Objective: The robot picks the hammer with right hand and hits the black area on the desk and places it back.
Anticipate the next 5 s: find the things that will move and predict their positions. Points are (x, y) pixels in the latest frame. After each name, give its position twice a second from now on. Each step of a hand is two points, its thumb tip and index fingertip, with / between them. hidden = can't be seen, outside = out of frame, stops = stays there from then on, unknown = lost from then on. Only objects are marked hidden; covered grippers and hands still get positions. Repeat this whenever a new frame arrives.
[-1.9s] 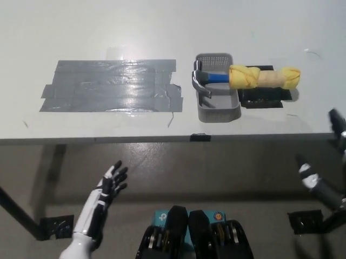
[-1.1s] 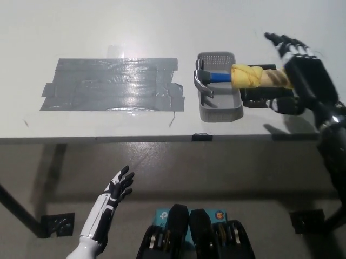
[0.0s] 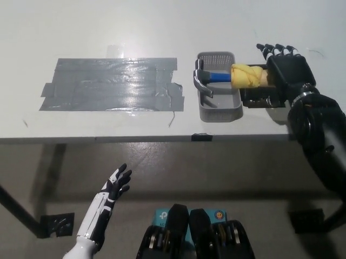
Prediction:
claw hammer with yellow padded handle: (248, 77) (248, 77) (248, 77) (248, 77) (253, 76) (261, 78) (275, 75) (298, 50) (311, 55) (311, 72) (313, 50)
left robot hand: (116, 183)/(125, 165) (115, 183)/(125, 165) (115, 183)/(124, 164) (115, 182)/(124, 163) (115, 178)/(124, 160) (115, 176)/(124, 158) (115, 176)/(124, 158) (114, 175)/(123, 156) (111, 170)/(121, 152) (110, 168)/(119, 149) (109, 168)/(119, 149)
right robot hand: (265, 100)/(257, 45) (259, 94)/(252, 40) (250, 97)/(245, 48) (249, 96)/(249, 65) (254, 94)/(253, 66) (259, 96)/(262, 74) (267, 89)/(272, 78) (284, 72)/(282, 56) (297, 77)/(296, 59) (305, 96)/(298, 80) (314, 81)/(297, 59)

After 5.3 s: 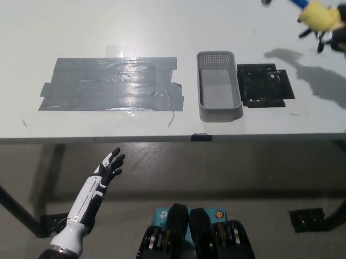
claw hammer with yellow padded handle: (317, 16) (303, 82) (303, 95) (311, 62) (298, 74) (294, 78) (295, 81) stops
left robot hand: (109, 168)/(119, 148) (109, 167)/(119, 148) (102, 166)/(111, 146) (101, 167)/(110, 147) (100, 167)/(109, 148) (98, 167)/(108, 148) (98, 168)/(108, 148) (98, 168)/(108, 148) (99, 164)/(109, 145) (101, 154)/(111, 135) (102, 148)/(112, 129)
right robot hand: (319, 51)/(299, 22) (308, 111)/(296, 92) (323, 117)/(297, 110) (318, 88)/(306, 73) (301, 101)/(290, 88) (285, 99)/(288, 84) (288, 84)/(309, 51) (309, 51)/(343, 1) (315, 27)/(340, 7) (278, 111)/(316, 46) (269, 149)/(324, 83)

